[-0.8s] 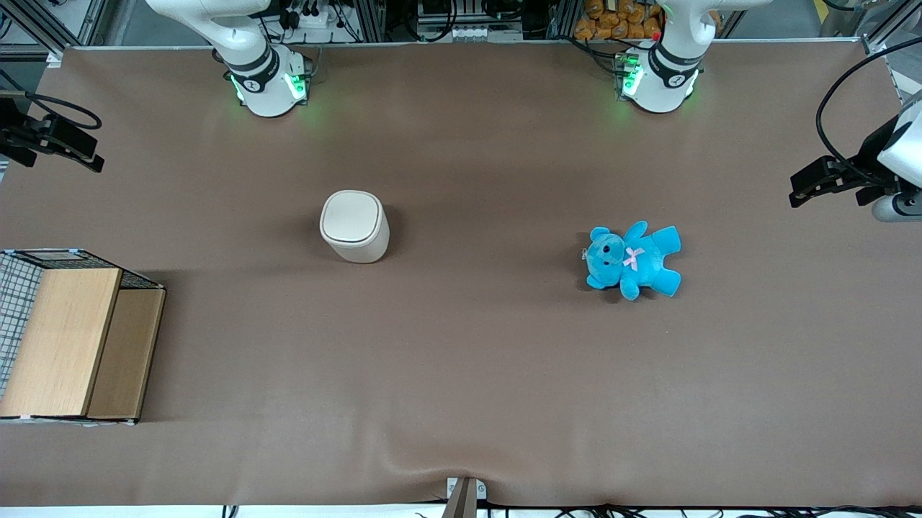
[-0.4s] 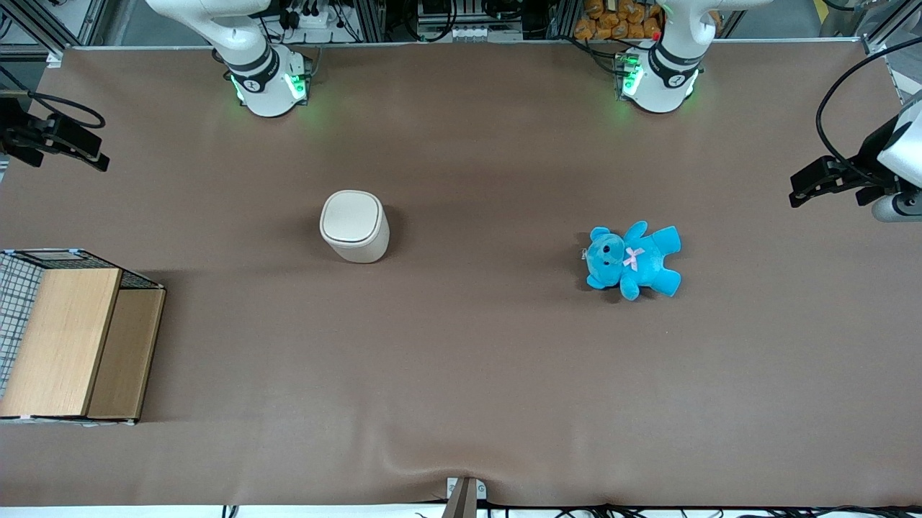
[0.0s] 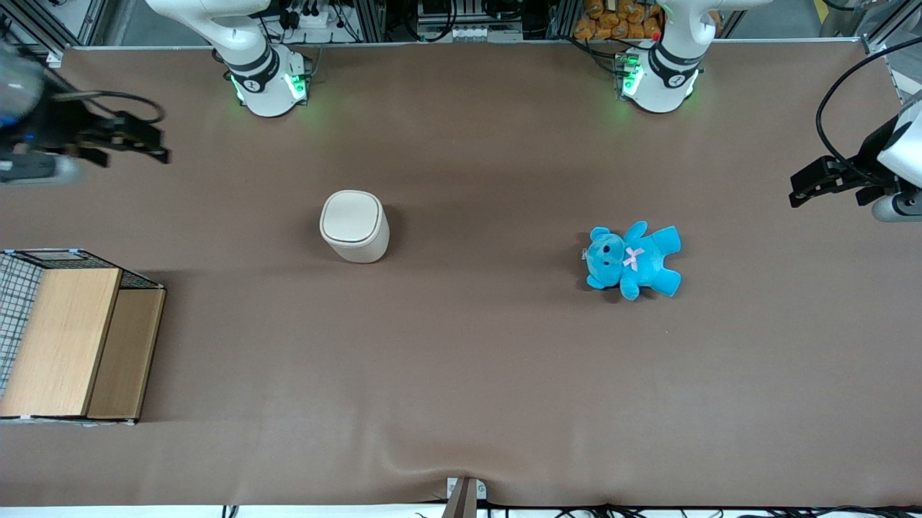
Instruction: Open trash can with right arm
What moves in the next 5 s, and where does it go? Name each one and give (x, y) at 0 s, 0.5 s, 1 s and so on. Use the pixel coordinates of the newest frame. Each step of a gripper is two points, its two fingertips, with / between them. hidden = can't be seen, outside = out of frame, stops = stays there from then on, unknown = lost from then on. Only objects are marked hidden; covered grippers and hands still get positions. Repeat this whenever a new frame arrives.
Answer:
gripper: (109, 161)/(165, 158) (213, 148)/(270, 142) (260, 174)/(311, 168) (314, 191)/(332, 189) (350, 202)/(351, 202) (353, 215)/(354, 215) (355, 218)/(355, 218) (354, 218)/(355, 218) (339, 204)/(339, 204) (266, 211)/(286, 211) (128, 202)/(185, 203)

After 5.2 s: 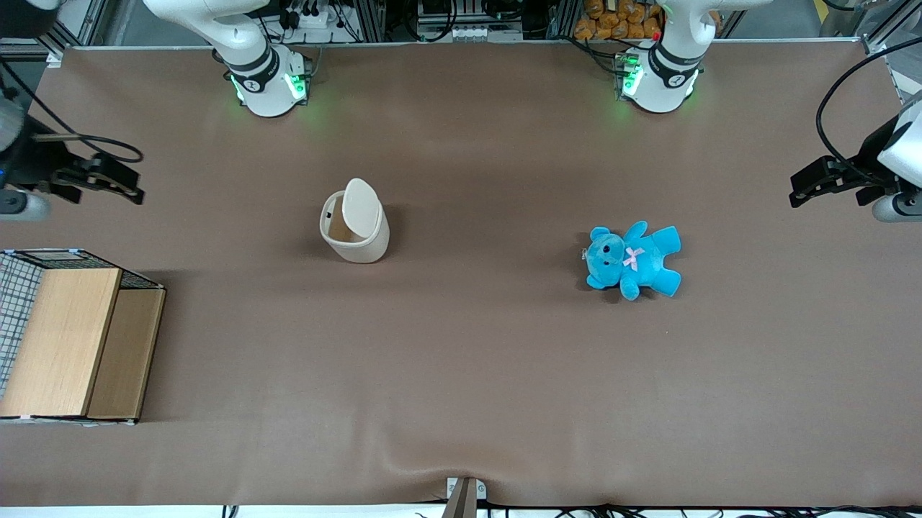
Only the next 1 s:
gripper: (79, 197)/(137, 198) (20, 151)/(79, 155) (24, 127)/(82, 131)

